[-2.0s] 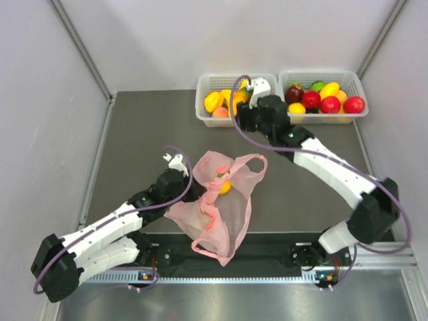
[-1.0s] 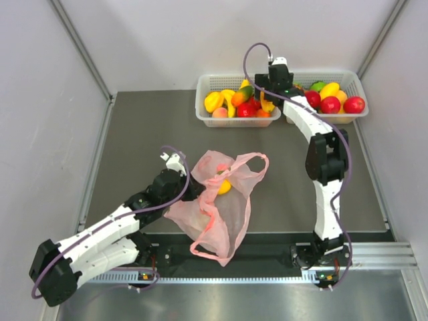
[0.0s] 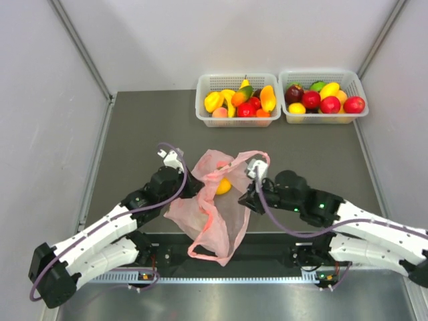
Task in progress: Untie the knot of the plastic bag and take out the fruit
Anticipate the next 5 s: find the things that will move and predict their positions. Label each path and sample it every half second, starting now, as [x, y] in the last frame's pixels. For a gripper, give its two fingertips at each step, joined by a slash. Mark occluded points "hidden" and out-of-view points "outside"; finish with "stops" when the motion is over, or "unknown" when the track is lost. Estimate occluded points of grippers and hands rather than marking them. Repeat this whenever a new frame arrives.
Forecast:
pink plastic bag: [217, 204] [216, 204] [211, 198] [212, 197] [215, 197] [217, 197] [220, 198] stops
yellow lemon: [223, 186] [223, 187] [218, 187] [221, 189] [232, 205] [234, 207] [239, 207] [248, 210] [250, 194] [246, 134] [240, 86]
robot's left gripper: [202, 183]/[202, 183] [202, 182]/[202, 182] [203, 182]/[203, 182] [204, 182]/[204, 182] [206, 183]/[206, 183] [210, 185]/[210, 185] stops
robot's right gripper: [238, 200]/[239, 199] [219, 186]/[220, 185] [208, 175]/[208, 175] [216, 175]/[216, 175] [227, 195]/[229, 193] [227, 200]/[245, 186] [229, 211]/[244, 194] [237, 212]/[248, 199] [235, 207]/[245, 194] [239, 126]/[255, 121] [225, 81]/[239, 78]

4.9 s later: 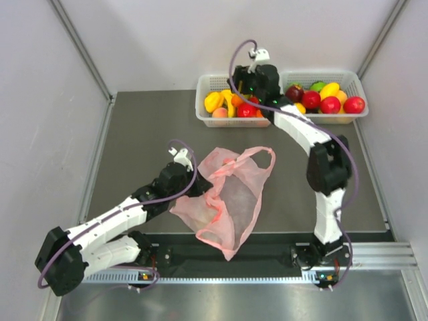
pink plastic bag: [223, 199] [223, 199] [223, 199] [222, 199] [221, 199] [219, 201] [214, 207] [214, 191] [226, 187] [225, 187] [221, 184]
yellow lemon: [242, 84] [225, 98] stops
robot's left gripper: [211, 184]/[211, 184] [210, 182]/[210, 182] [209, 183]/[209, 183] [211, 185]/[211, 185] [210, 180]/[210, 180] [206, 182]/[206, 182] [203, 190]/[203, 190] [204, 161]/[204, 161] [219, 164]/[219, 164] [213, 180]/[213, 180] [214, 184]/[214, 184]
robot's right gripper: [228, 81]/[243, 79] [213, 96]/[228, 90] [210, 95]/[228, 87] [243, 111]/[267, 101] [240, 190]/[241, 189] [212, 217]/[225, 201] [196, 224]/[210, 207] [199, 208]/[217, 193] [208, 204]/[227, 191] [210, 205]/[230, 194] [202, 202]/[222, 191]

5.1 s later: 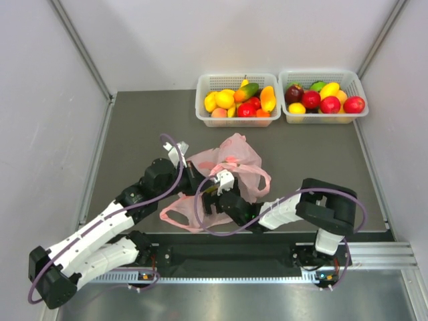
pink plastic bag: [220, 183] [220, 184] [219, 184] [220, 186] [227, 191] [235, 194] [248, 194] [242, 196] [240, 192] [237, 187] [234, 199]
round light-green fruit: [211, 189] hidden hidden hidden [217, 196] [230, 193] [243, 185] [233, 194] [241, 190] [274, 170] [291, 164]
robot's left gripper: [214, 183]/[214, 183] [217, 184]/[217, 184] [212, 187]/[212, 187] [210, 188]/[210, 188] [213, 178]/[213, 178] [213, 173]/[213, 173] [208, 186]/[208, 186] [211, 192]/[211, 192] [207, 195]/[207, 195] [192, 198]/[192, 198] [177, 195]/[177, 195]
robot's right gripper: [201, 200]/[221, 189] [200, 193]/[220, 181] [196, 192]/[215, 181] [199, 192]/[211, 185] [212, 206]/[222, 195] [223, 202]/[233, 190] [239, 190]/[252, 182] [228, 204]/[237, 190] [237, 199]/[245, 184] [270, 173]/[282, 166] [284, 168]/[297, 166]

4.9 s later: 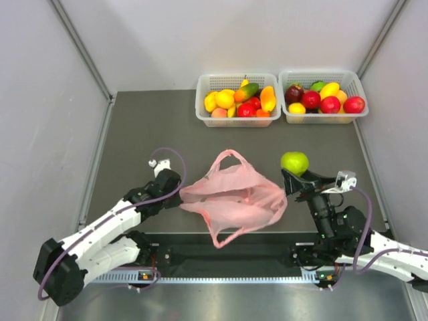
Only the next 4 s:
pink plastic bag: [236, 199] [217, 198] [220, 197] [229, 204] [231, 206] [232, 206] [234, 207] [232, 211] [225, 212]
round light-green fruit: [294, 164] [269, 163] [256, 107] [251, 81] [262, 80] stops
robot's left gripper: [178, 198]/[178, 198] [165, 171]/[165, 171] [164, 176]/[164, 176] [174, 184]/[174, 184] [178, 184]/[178, 184] [179, 184]/[179, 184] [183, 178]/[183, 178] [174, 177]/[194, 176] [172, 172]/[192, 172]
robot's right gripper: [284, 168]/[298, 166] [261, 169]/[277, 165] [251, 118]/[266, 115] [245, 89]/[258, 87] [254, 80]/[273, 79] [255, 76]/[277, 75] [268, 111]/[291, 108] [289, 177]/[309, 165] [301, 193]/[321, 180]

